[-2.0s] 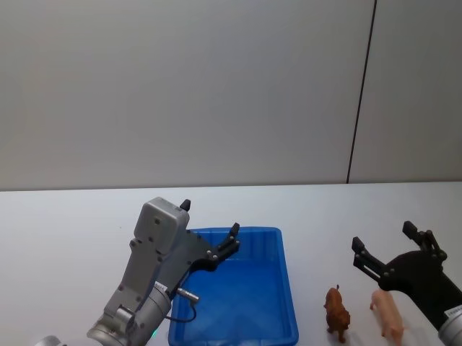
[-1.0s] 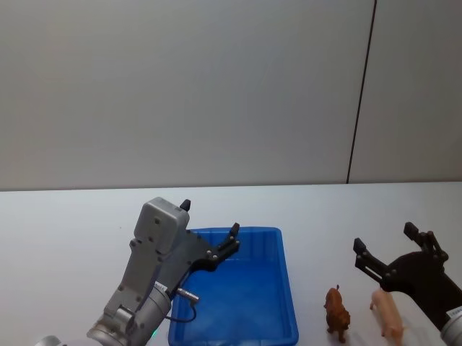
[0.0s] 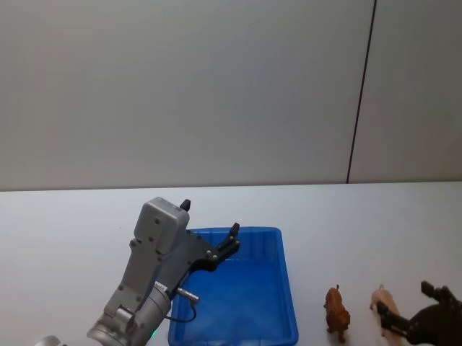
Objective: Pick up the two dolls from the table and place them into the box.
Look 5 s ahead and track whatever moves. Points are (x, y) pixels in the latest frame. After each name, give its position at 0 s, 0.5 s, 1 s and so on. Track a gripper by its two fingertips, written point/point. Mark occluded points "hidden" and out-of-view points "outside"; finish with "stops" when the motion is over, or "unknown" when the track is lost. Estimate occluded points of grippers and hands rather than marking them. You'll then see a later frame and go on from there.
pink toy pig: (387, 314) (387, 314) (387, 314) (387, 293) (375, 241) (322, 223) (229, 263) (218, 273) stops
right gripper: (380, 304)/(424, 284) (371, 328)/(411, 309) (371, 329)/(401, 320) (378, 306)/(401, 301) (364, 255)/(390, 250) (312, 239)/(339, 231) (262, 252)/(289, 233) (257, 257)/(290, 229) (284, 265)/(321, 238) (307, 289)/(345, 264) (313, 307)/(350, 284)

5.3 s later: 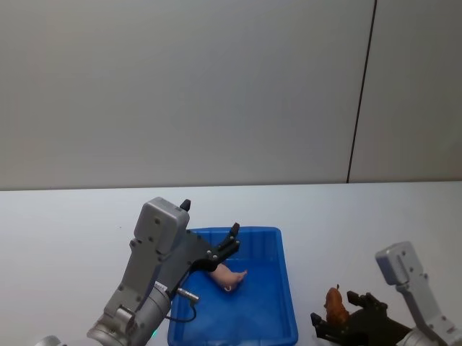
brown toy lion: (336, 314) (334, 306) (338, 285) (321, 236) (282, 228) (219, 328) stops
left gripper: (188, 201)/(237, 224) (188, 201)/(237, 224) (188, 201)/(237, 224) (188, 201)/(237, 224) (188, 201)/(237, 224) (188, 201)/(237, 224) (188, 201)/(237, 224) (184, 203)/(233, 227) (153, 234)/(201, 254) (114, 272)/(163, 287) (95, 302)/(143, 313)
right gripper: (314, 316)/(350, 295) (316, 314)/(341, 300) (319, 295)/(345, 279) (302, 247)/(328, 230) (263, 239)/(289, 220) (240, 261)/(274, 235) (269, 259)/(304, 234) (300, 262)/(336, 239) (310, 263)/(347, 241) (315, 264)/(352, 242) (317, 264)/(354, 243)

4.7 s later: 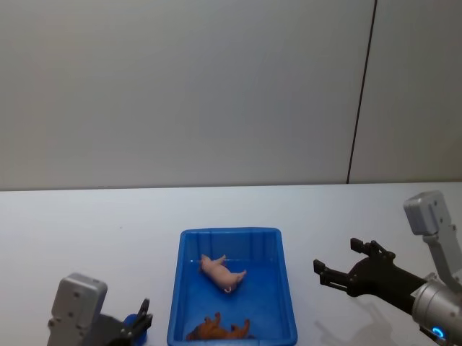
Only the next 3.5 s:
blue toy figure: (131, 331) (131, 331) (129, 330) (143, 306) (157, 283) (172, 268) (193, 290) (206, 303)
left gripper: (99, 288)/(147, 300) (92, 311)/(141, 322) (102, 319)/(147, 331) (121, 297)/(159, 309) (140, 275)/(171, 287) (160, 254)/(188, 268) (183, 236)/(222, 259) (197, 225)/(242, 254)

